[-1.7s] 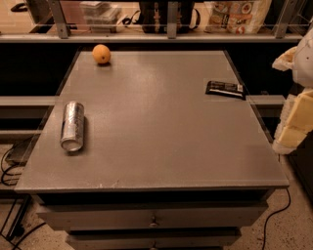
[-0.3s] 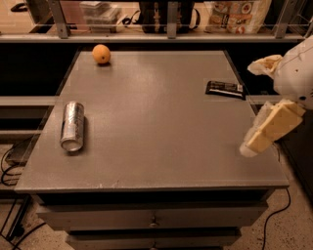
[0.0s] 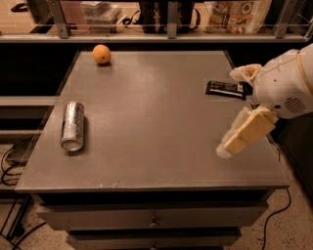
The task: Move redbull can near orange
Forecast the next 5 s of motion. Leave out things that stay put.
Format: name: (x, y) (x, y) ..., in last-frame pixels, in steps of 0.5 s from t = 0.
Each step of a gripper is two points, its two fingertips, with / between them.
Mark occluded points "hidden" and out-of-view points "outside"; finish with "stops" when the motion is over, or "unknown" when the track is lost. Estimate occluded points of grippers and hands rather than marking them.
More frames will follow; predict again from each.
robot gripper: (221, 153)/(231, 74) (206, 154)/(219, 79) (187, 156)/(205, 83) (166, 158)/(190, 87) (143, 160)/(172, 90) (120, 162)/(152, 94) (101, 165)/(135, 98) (85, 166)/(120, 103) (69, 166)/(106, 104) (56, 163)/(94, 104) (52, 156)/(87, 106)

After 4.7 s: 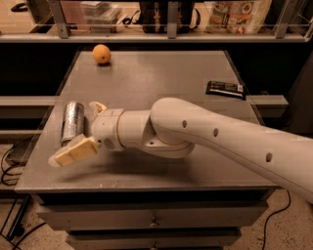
silver Red Bull can: (72, 126) (70, 123) (68, 120) (68, 115) (72, 112) (87, 101) (102, 98) (101, 97) (102, 92) (104, 84) (108, 76)
robot gripper: (52, 162)/(90, 104) (52, 153)/(85, 108) (52, 144)/(79, 111) (58, 133)/(80, 113) (69, 125)/(89, 108) (86, 114)/(104, 99) (103, 107)/(120, 93) (102, 106)/(119, 92) (102, 102)/(119, 88) (104, 94)/(120, 81) (108, 85)/(123, 73)

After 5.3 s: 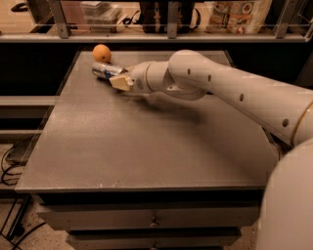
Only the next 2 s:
silver Red Bull can: (110, 72) (113, 69) (117, 67) (119, 66) (121, 66)
robot gripper: (111, 80)/(126, 69) (114, 78)/(129, 67) (117, 76)/(132, 66) (117, 76)/(136, 64) (111, 80)/(140, 60)

